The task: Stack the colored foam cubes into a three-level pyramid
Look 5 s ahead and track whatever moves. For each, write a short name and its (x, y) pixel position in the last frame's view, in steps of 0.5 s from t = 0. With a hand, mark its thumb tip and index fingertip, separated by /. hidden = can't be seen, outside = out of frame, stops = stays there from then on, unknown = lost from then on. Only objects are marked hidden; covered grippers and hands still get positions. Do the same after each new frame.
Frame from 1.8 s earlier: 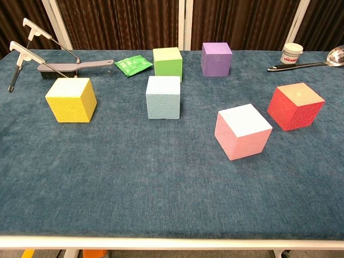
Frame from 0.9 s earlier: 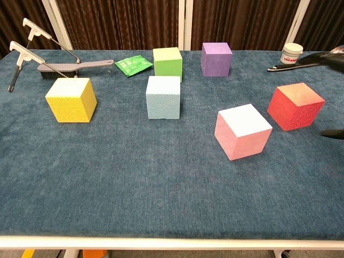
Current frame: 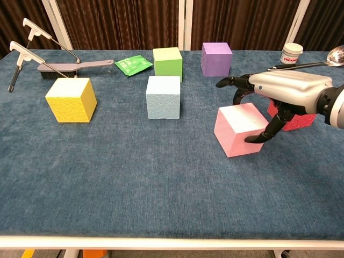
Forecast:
pink foam cube: (241, 130) (240, 97) (222, 89) (203, 90) (196, 92) (195, 94) (194, 95) stops
right robot hand: (245, 140)/(234, 106) (242, 106)/(236, 75) (222, 95)/(219, 68) (201, 95)/(200, 70) (193, 98)/(193, 72) (191, 99)/(192, 74) (190, 100)/(191, 75) (189, 101)/(190, 76) (190, 102)/(190, 77) (191, 101)/(189, 76) (235, 84)/(227, 50)

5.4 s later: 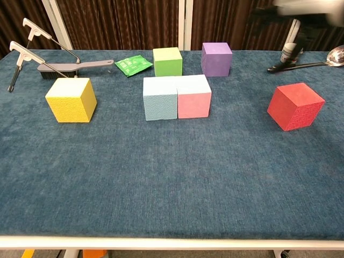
red foam cube: (296, 106) (296, 106) (296, 106) (296, 105) (291, 97) (269, 88) (234, 84) (226, 90) (225, 92) stops
right robot hand: (270, 70)/(257, 30) (326, 105)/(303, 63) (320, 115)/(293, 73) (305, 112)/(290, 83) (293, 102)/(286, 76) (267, 90)/(263, 67) (230, 87)/(227, 64) (220, 94)/(218, 71) (218, 96)/(217, 73) (221, 97)/(215, 73) (229, 92)/(218, 60)

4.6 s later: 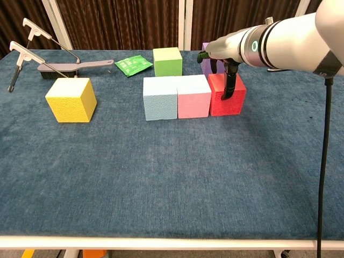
right robot hand: (223, 99)/(214, 73) (231, 90)/(219, 56) (264, 84)/(257, 48) (253, 91)/(243, 52) (242, 96)/(230, 55) (239, 96)/(224, 55) (236, 97)/(221, 56) (237, 93)/(225, 52) (245, 71)/(237, 27) (234, 60)/(229, 19) (214, 65)/(211, 31)

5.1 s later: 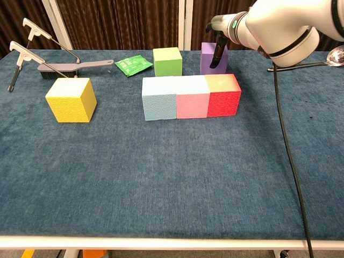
purple foam cube: (214, 59) (213, 60) (217, 48) (199, 21) (200, 10) (217, 40) (227, 59) (220, 61) (216, 63) (215, 65) (214, 66)
right robot hand: (211, 67)/(208, 33) (207, 65)/(211, 45) (211, 49)/(216, 31) (193, 20)/(201, 1) (191, 1)/(202, 0) (210, 35)/(217, 22) (221, 56)/(225, 35) (215, 58)/(217, 38) (211, 59)/(213, 40) (209, 61)/(211, 42) (208, 62)/(210, 43)

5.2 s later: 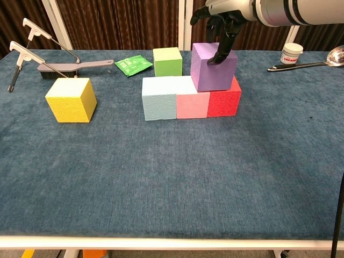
right robot hand: (208, 63)/(210, 44) (209, 62)/(210, 43) (211, 60)/(213, 40) (206, 63)/(209, 44) (205, 66)/(208, 46) (204, 65)/(207, 46) (204, 66)/(205, 45) (209, 64)/(206, 34) (220, 47)/(215, 11) (318, 15)/(317, 0) outside

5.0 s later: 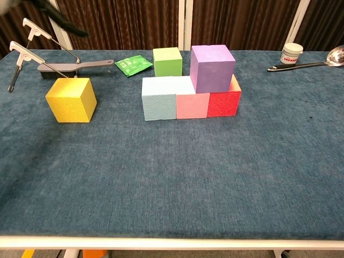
left robot hand: (87, 34)/(89, 0) (137, 53)/(139, 22) (147, 63)/(144, 38) (155, 64)/(149, 45) (159, 65)/(152, 50) (157, 62)/(150, 52) (156, 61)/(150, 52) (160, 61)/(153, 41) (162, 61)/(155, 47) (163, 61)/(155, 48) (163, 63)/(159, 48)

